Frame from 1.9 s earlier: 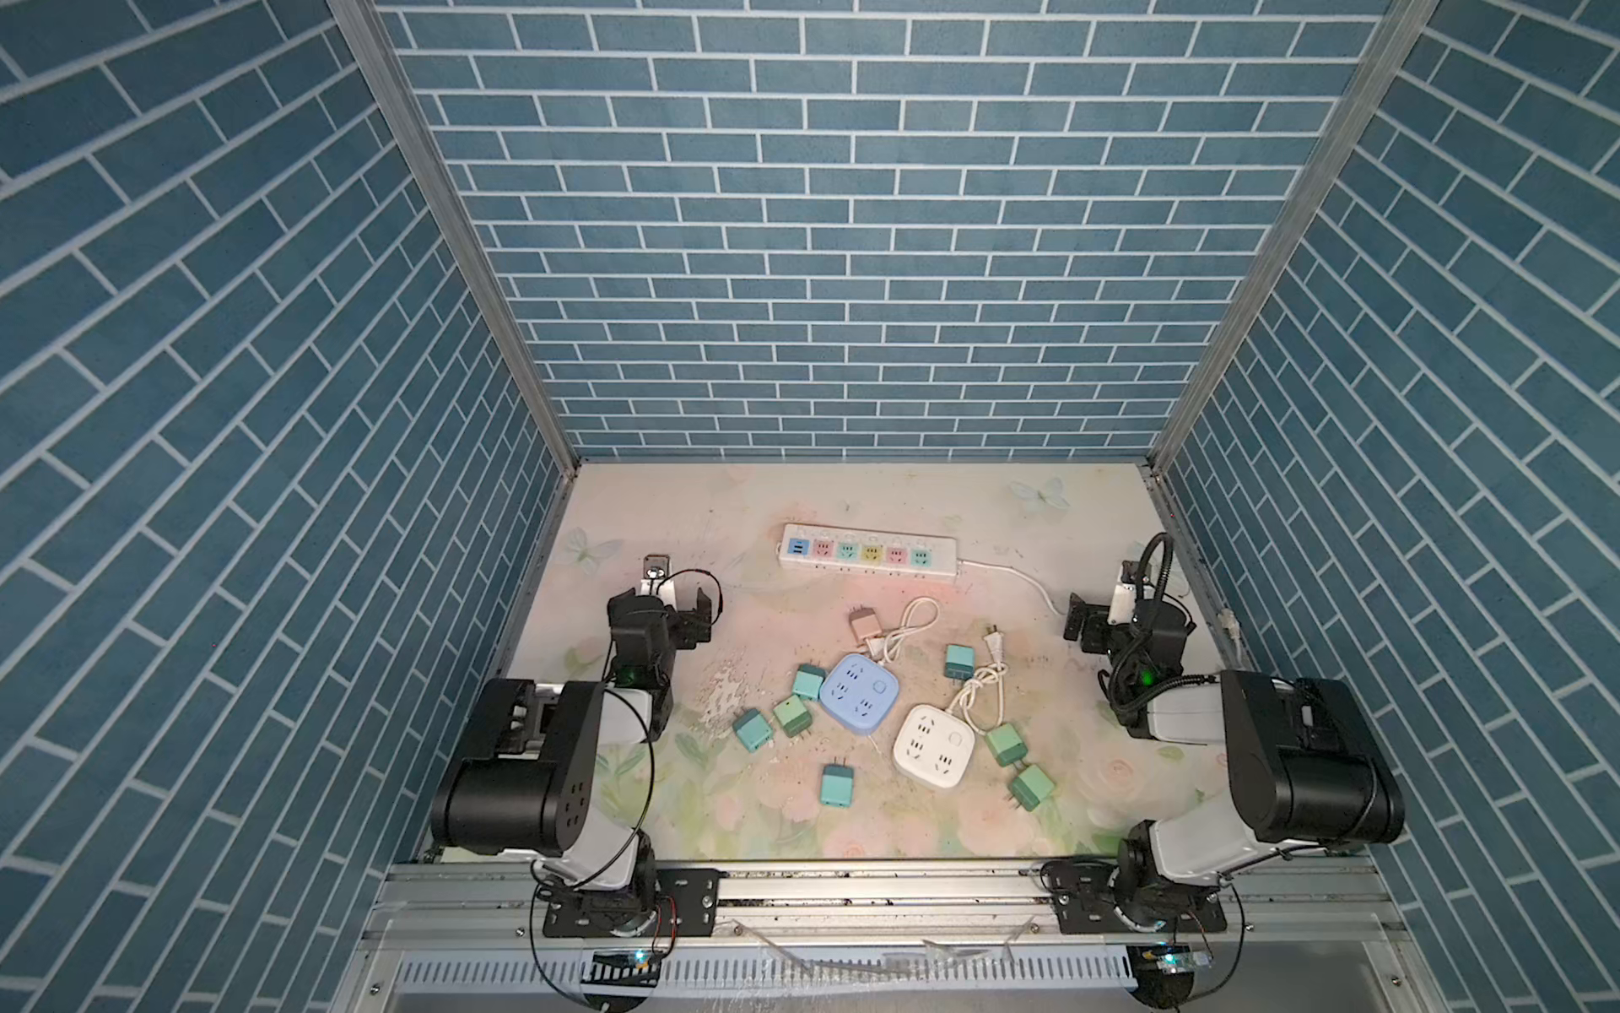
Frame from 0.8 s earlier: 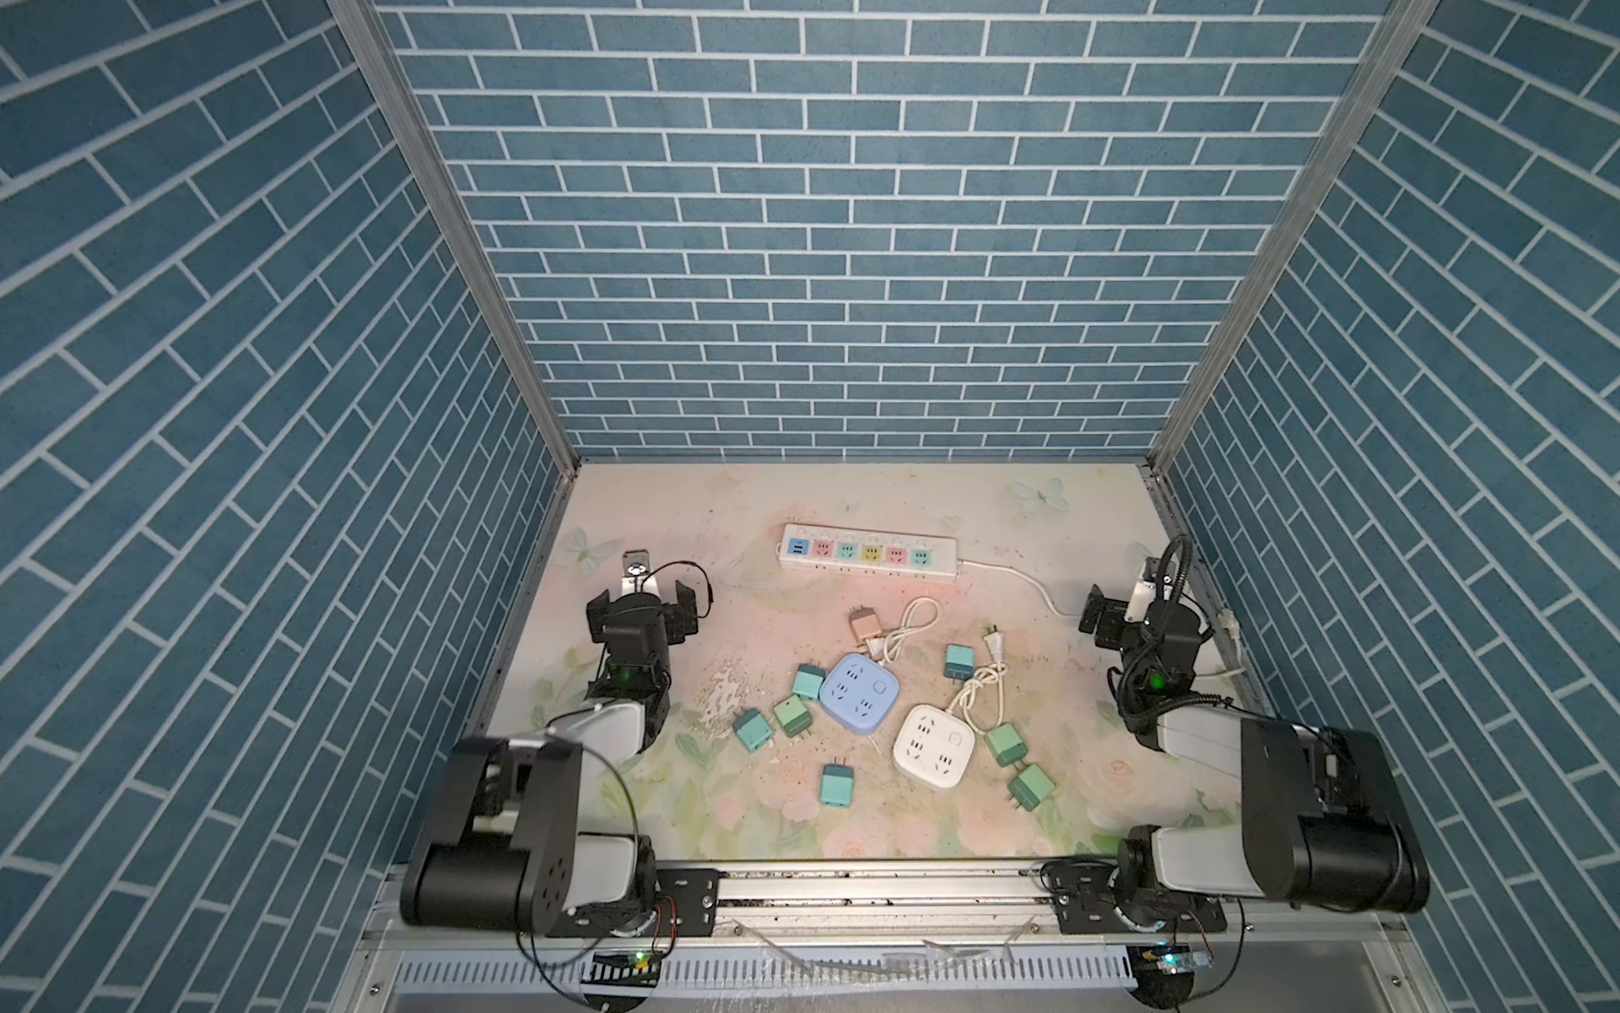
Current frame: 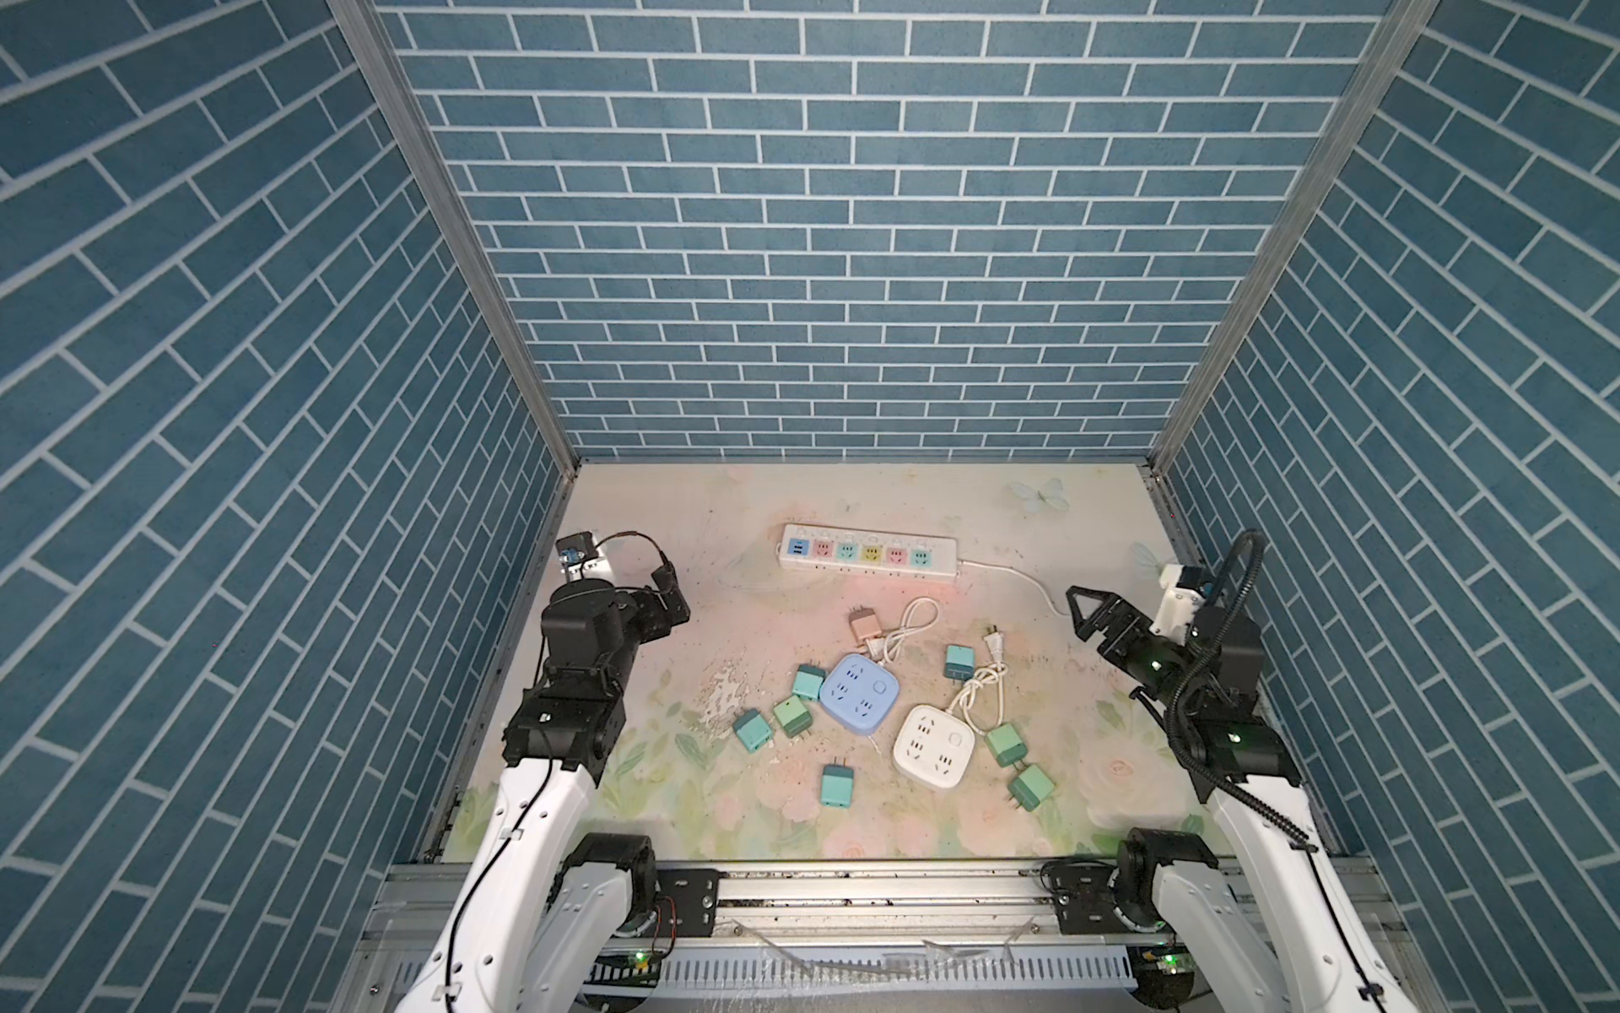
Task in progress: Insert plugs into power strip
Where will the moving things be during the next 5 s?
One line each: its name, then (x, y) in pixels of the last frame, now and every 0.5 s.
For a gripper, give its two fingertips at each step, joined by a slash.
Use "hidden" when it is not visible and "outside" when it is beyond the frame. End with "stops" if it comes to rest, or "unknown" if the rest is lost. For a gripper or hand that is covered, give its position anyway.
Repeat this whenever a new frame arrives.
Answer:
robot's left gripper: (601, 587)/(670, 566) (633, 654)/(697, 636) (633, 682)/(695, 662) (637, 679)/(698, 659) (639, 681)/(700, 661) (639, 681)/(700, 661) (639, 681)/(700, 661) (639, 681)/(700, 661) (639, 681)/(700, 661) (637, 680)/(698, 660) (630, 690)/(691, 665)
robot's right gripper: (1071, 590)/(1110, 620) (986, 669)/(1028, 684) (948, 691)/(990, 699) (933, 678)/(973, 684) (956, 679)/(1001, 684) (945, 693)/(981, 697) (963, 698)/(971, 698) (948, 700)/(955, 700) (948, 699)/(954, 698) (956, 693)/(977, 692) (938, 658)/(975, 660)

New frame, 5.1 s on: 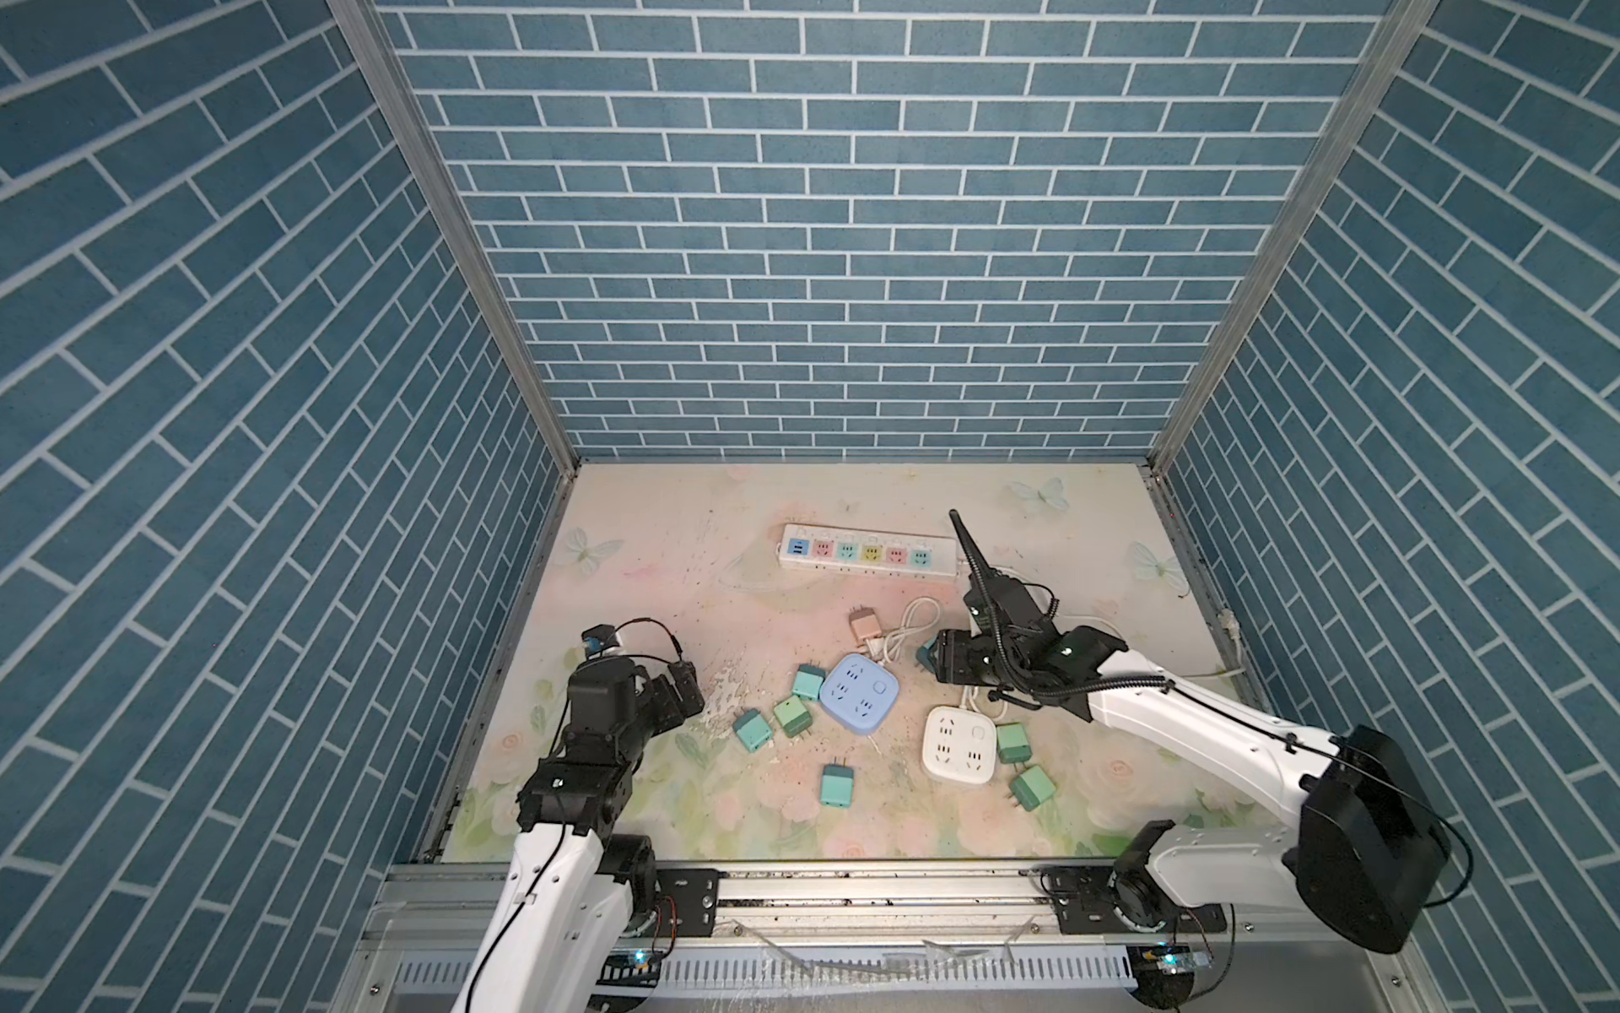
robot's left gripper: (631, 693)/(692, 667) (631, 688)/(692, 663) (631, 688)/(692, 663) (631, 688)/(692, 663) (631, 688)/(692, 663) (631, 689)/(692, 664) (629, 691)/(690, 665) (627, 696)/(689, 669) (626, 694)/(688, 666) (624, 683)/(684, 652) (648, 663)/(704, 633)
robot's right gripper: (929, 654)/(967, 657) (900, 651)/(941, 657) (885, 637)/(925, 644) (888, 643)/(924, 648) (918, 641)/(956, 646) (922, 658)/(960, 661) (924, 654)/(950, 655) (922, 656)/(951, 656) (924, 656)/(949, 656) (930, 633)/(956, 630) (906, 647)/(929, 633)

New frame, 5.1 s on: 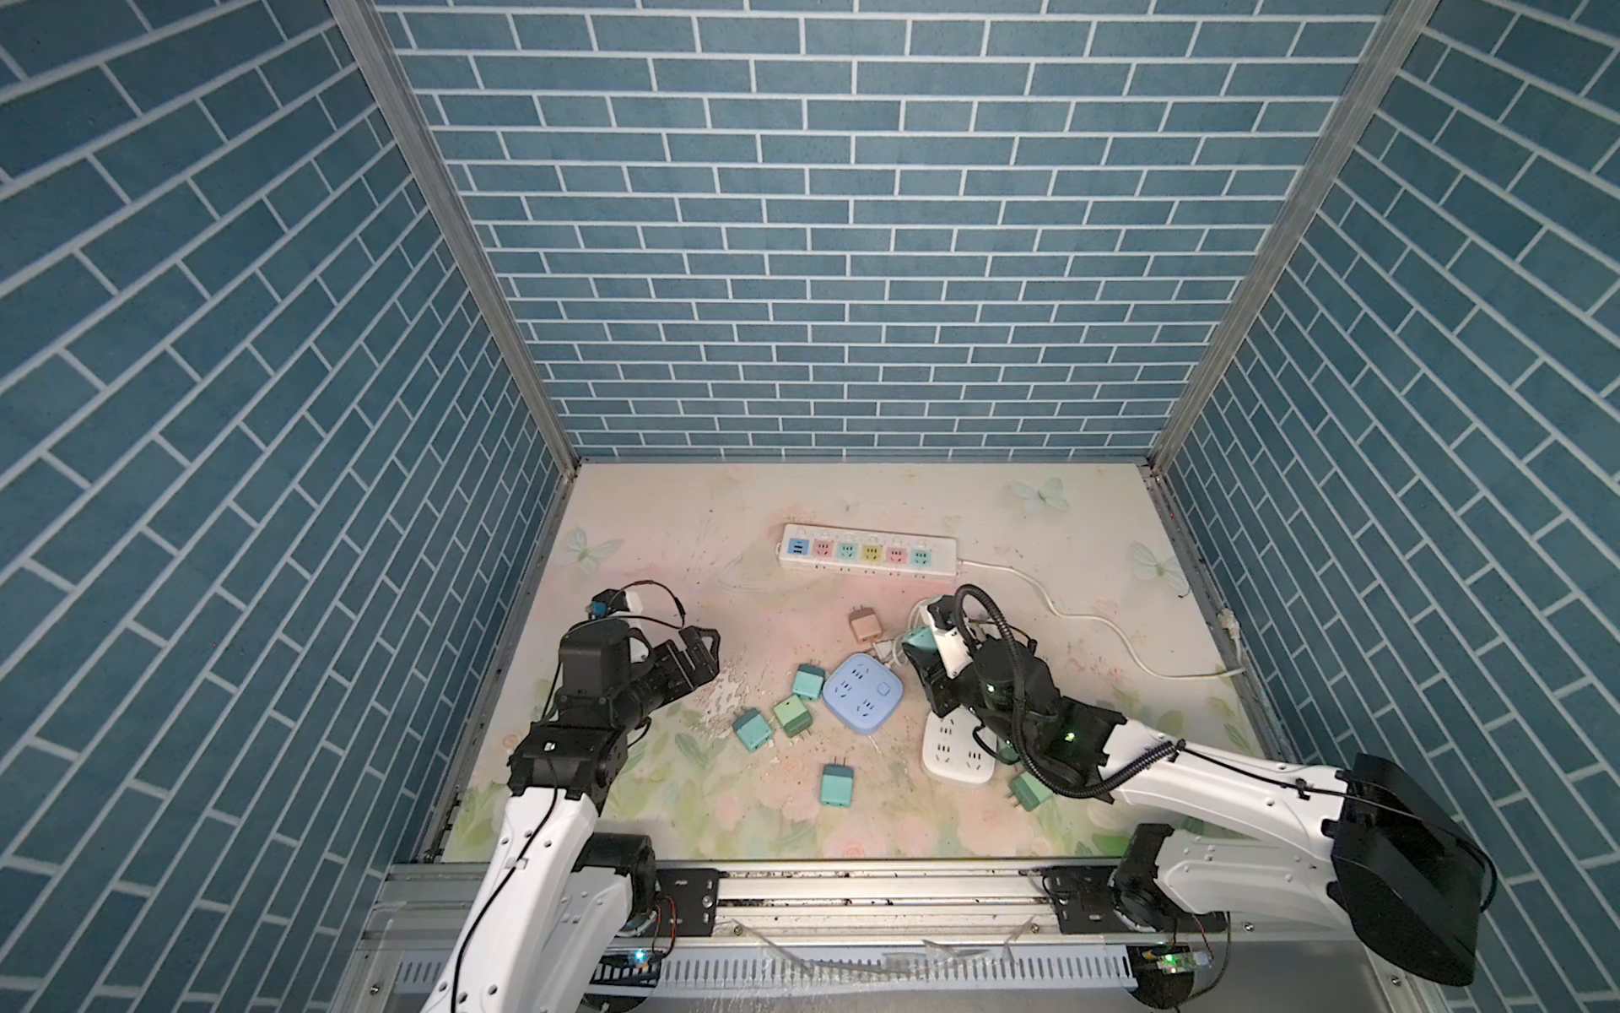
teal plug adapter: (921, 643) hidden (876, 722) (873, 724) (869, 727) (865, 729) (862, 728) (855, 713) (842, 689) (824, 679) hidden
robot's left gripper: (662, 661)/(717, 635) (744, 663)/(793, 673) (815, 703)/(856, 740) (823, 709)/(858, 748) (833, 719)/(867, 759) (836, 718)/(870, 753) (853, 719)/(878, 746) (864, 719)/(877, 731) (833, 681)/(847, 696) (812, 670)/(826, 688) (864, 693)/(870, 715)
robot's right gripper: (905, 647)/(929, 631) (886, 700)/(902, 674) (866, 734)/(877, 706) (864, 733)/(875, 705) (857, 740)/(867, 710) (849, 744)/(858, 713) (847, 746)/(856, 715) (847, 738)/(858, 704) (884, 696)/(937, 638) (986, 608)/(1057, 590) (1053, 629)/(1120, 637)

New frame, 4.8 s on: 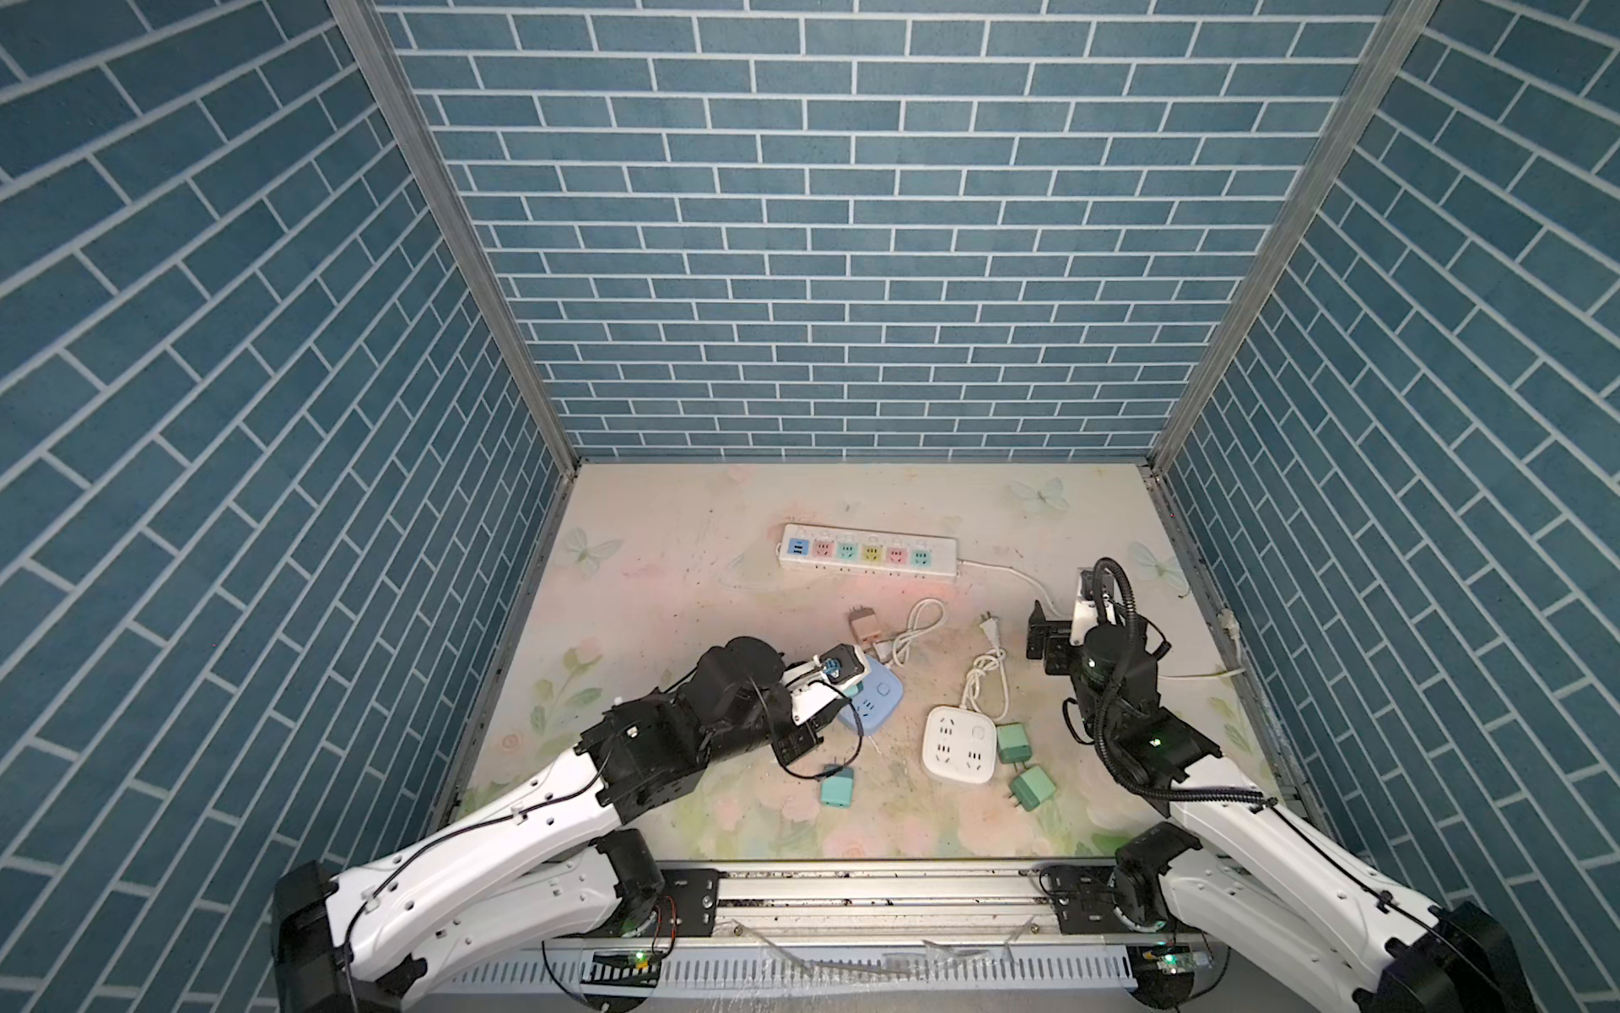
robot's left gripper: (838, 680)/(848, 701) (916, 707)/(919, 730) (975, 740)/(973, 762) (978, 740)/(977, 761) (973, 740)/(972, 761) (977, 740)/(976, 760) (977, 741)/(976, 761) (975, 742)/(975, 762) (967, 728)/(969, 748) (951, 701)/(960, 763) (945, 660)/(962, 735)
robot's right gripper: (1036, 605)/(1107, 605) (1056, 625)/(1120, 638) (1054, 628)/(1116, 641) (1069, 624)/(1130, 644) stops

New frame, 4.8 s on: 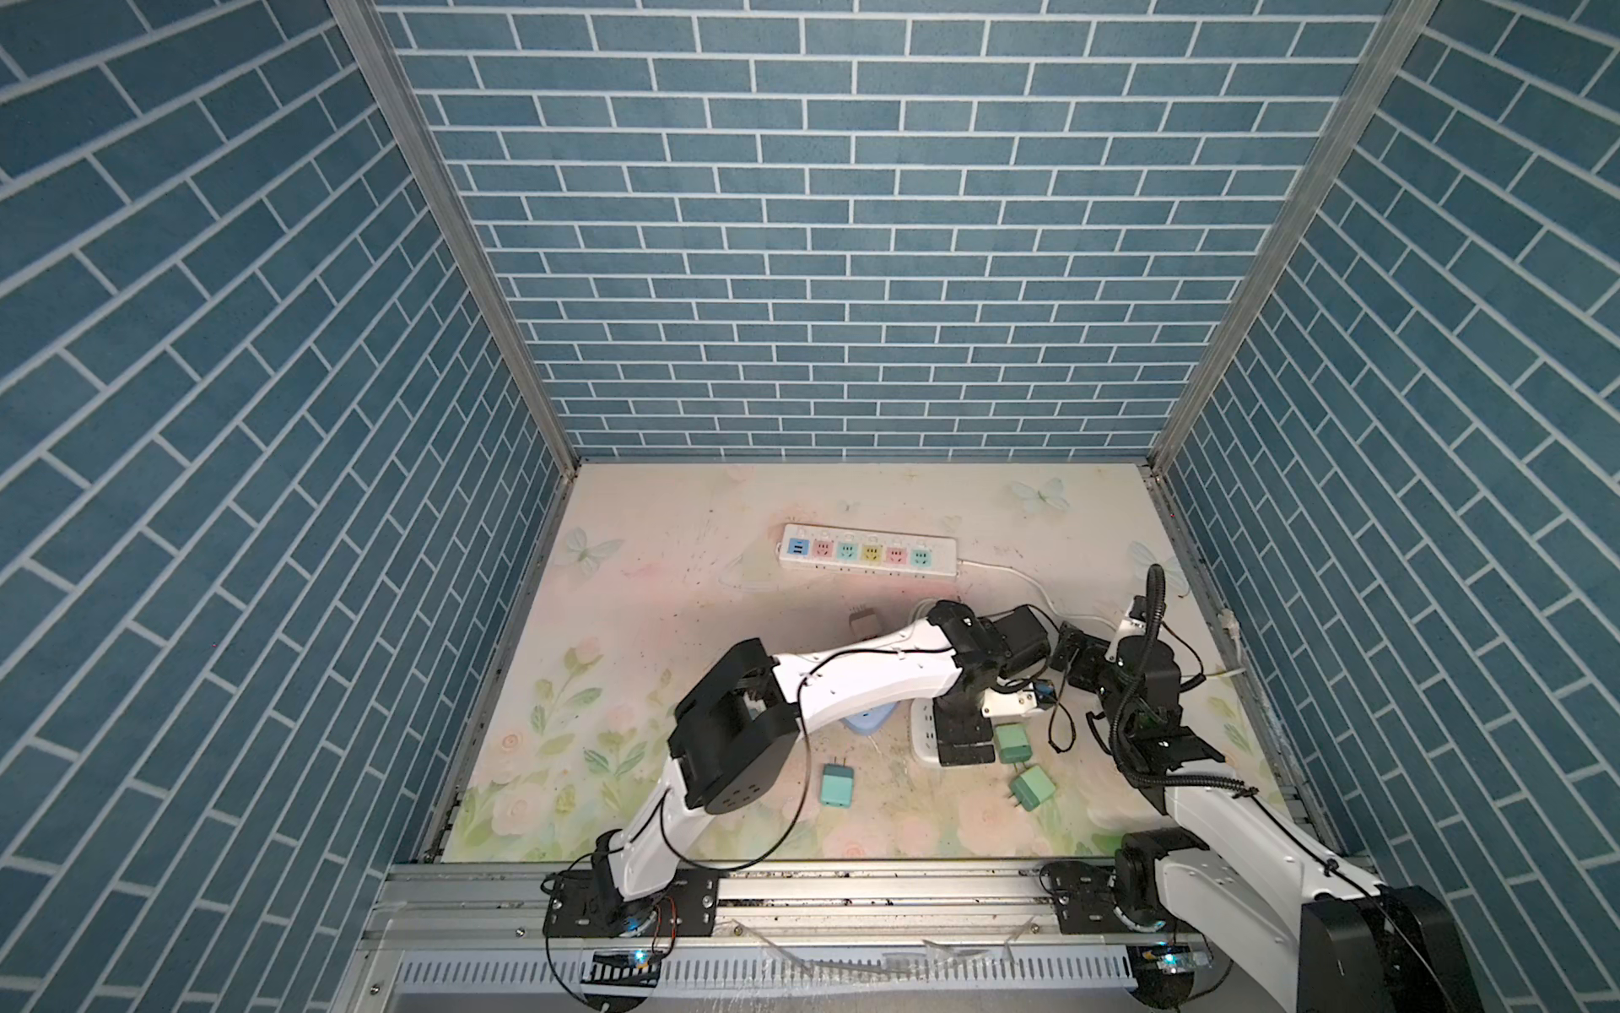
robot's left gripper: (953, 688)/(964, 757) (820, 623)/(872, 681) (673, 664)/(745, 678) (662, 680)/(735, 684) (659, 683)/(731, 685) (661, 684)/(733, 688) (661, 684)/(733, 688) (661, 684)/(733, 688) (662, 685)/(734, 688) (677, 654)/(749, 665) (686, 516)/(757, 522)
robot's right gripper: (1065, 626)/(1126, 647) (1076, 627)/(1137, 652) (1024, 650)/(1067, 662) (1017, 731)/(1063, 735) (1002, 748)/(1035, 748) (997, 752)/(1043, 751) (991, 739)/(1026, 740) (992, 748)/(1023, 748) (998, 744)/(1027, 745) (1004, 632)/(1035, 632) (976, 498)/(1005, 492)

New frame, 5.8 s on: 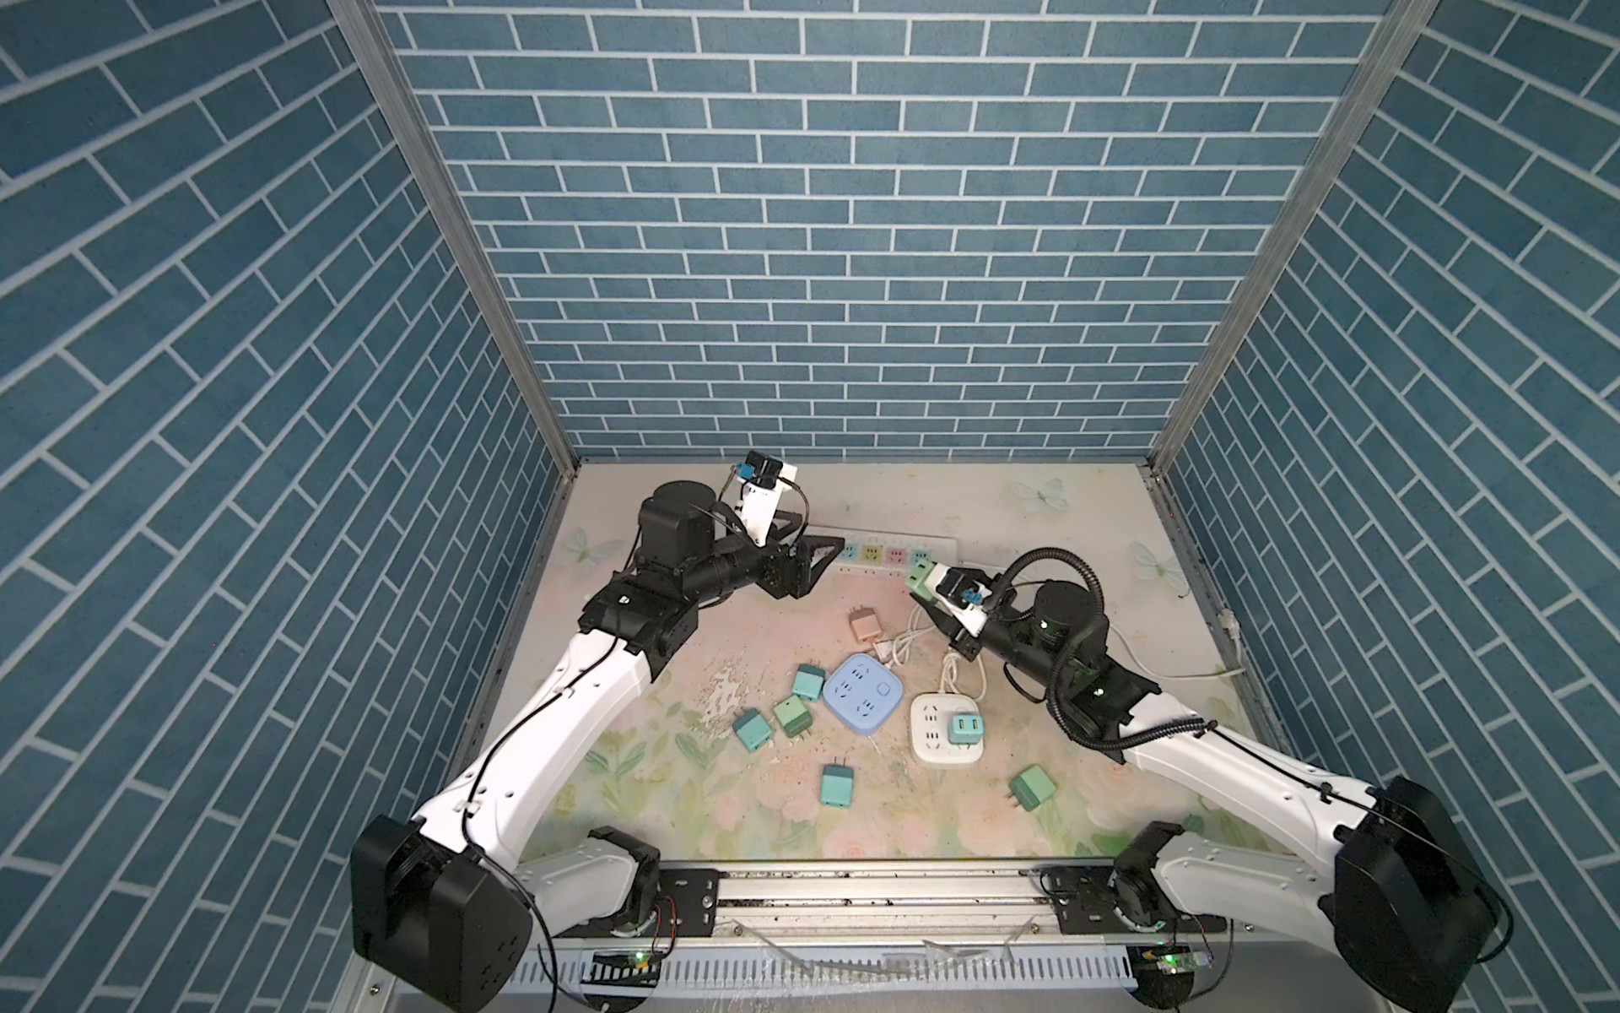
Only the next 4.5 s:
green plug adapter: (924, 585) (913, 589) (910, 596) (907, 604) (896, 609) (856, 626) (831, 665) hidden hidden hidden
robot's left gripper: (803, 518)/(842, 542) (858, 571)/(891, 603) (889, 586)/(920, 613) (908, 599)/(925, 614) (905, 599)/(919, 611) (857, 604)/(872, 617) (823, 671)/(835, 690) (861, 719)/(866, 742) (898, 732)/(901, 755) (909, 737)/(911, 759)
robot's right gripper: (915, 592)/(933, 565) (900, 606)/(918, 577) (895, 617)/(911, 586) (892, 622)/(908, 591) (896, 632)/(925, 584) (956, 625)/(1020, 594) (1020, 643)/(1090, 642) (1058, 632)/(1127, 647) (1060, 633)/(1119, 649) (1049, 633)/(1103, 646)

